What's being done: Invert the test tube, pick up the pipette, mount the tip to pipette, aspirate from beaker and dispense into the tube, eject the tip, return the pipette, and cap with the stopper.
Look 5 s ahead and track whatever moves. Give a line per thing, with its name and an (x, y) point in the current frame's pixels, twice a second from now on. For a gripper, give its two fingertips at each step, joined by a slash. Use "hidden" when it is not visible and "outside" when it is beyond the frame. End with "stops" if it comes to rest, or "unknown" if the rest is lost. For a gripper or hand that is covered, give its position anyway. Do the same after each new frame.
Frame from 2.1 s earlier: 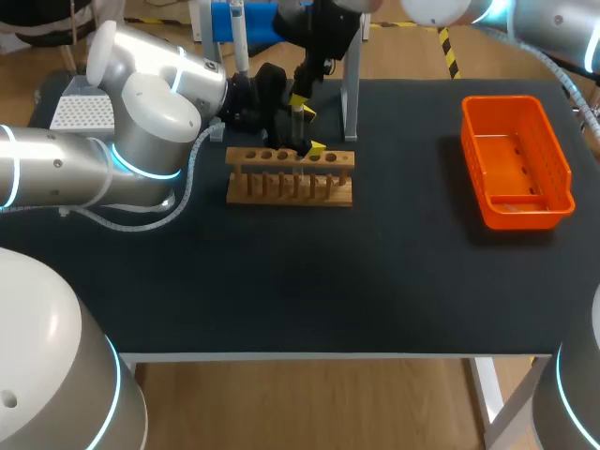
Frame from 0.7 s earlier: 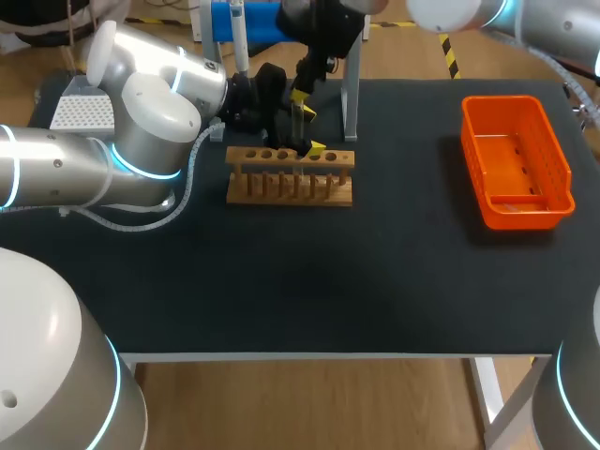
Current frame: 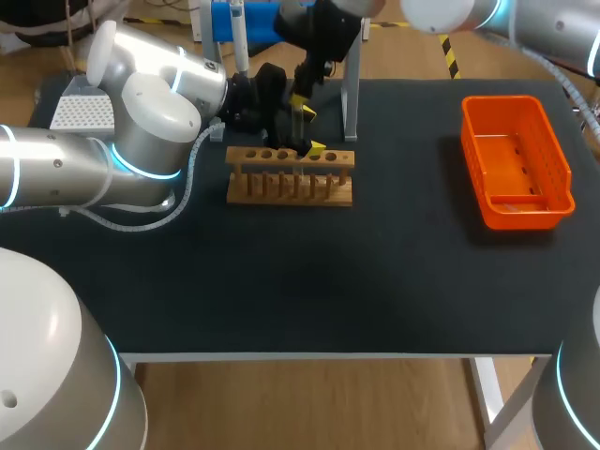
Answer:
robot's right gripper: (291, 105)/(291, 99) (292, 110)/(292, 104) (291, 115)/(293, 93) (298, 115)/(299, 82) (307, 109)/(308, 78) (304, 94)/(304, 83) (299, 89)/(299, 88) (292, 90)/(292, 90) (289, 94)/(289, 93) (289, 98)/(289, 98) (289, 99)/(289, 99)

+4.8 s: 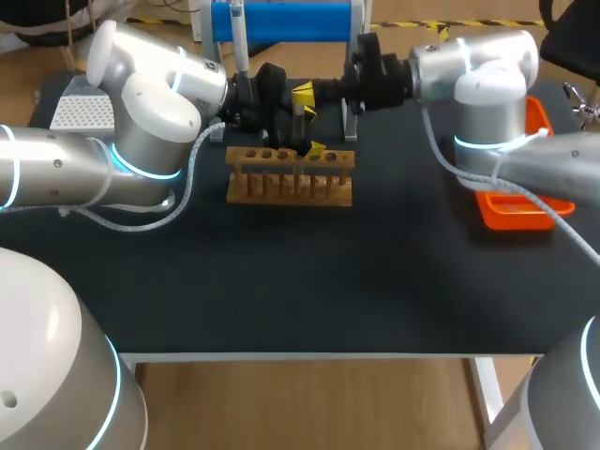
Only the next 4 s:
robot's left gripper: (316, 118)/(324, 147) (316, 118)/(324, 147) (316, 118)/(324, 147) (316, 118)/(324, 147) (316, 118)/(324, 147) (316, 118)/(324, 147) (316, 118)/(324, 147) (302, 119)/(313, 148) (271, 113)/(285, 143)
robot's right gripper: (290, 98)/(289, 98) (289, 98)/(289, 98) (293, 94)/(293, 94) (301, 86)/(301, 86) (322, 102)/(319, 85) (344, 117)/(342, 91) (348, 125)/(349, 98) stops

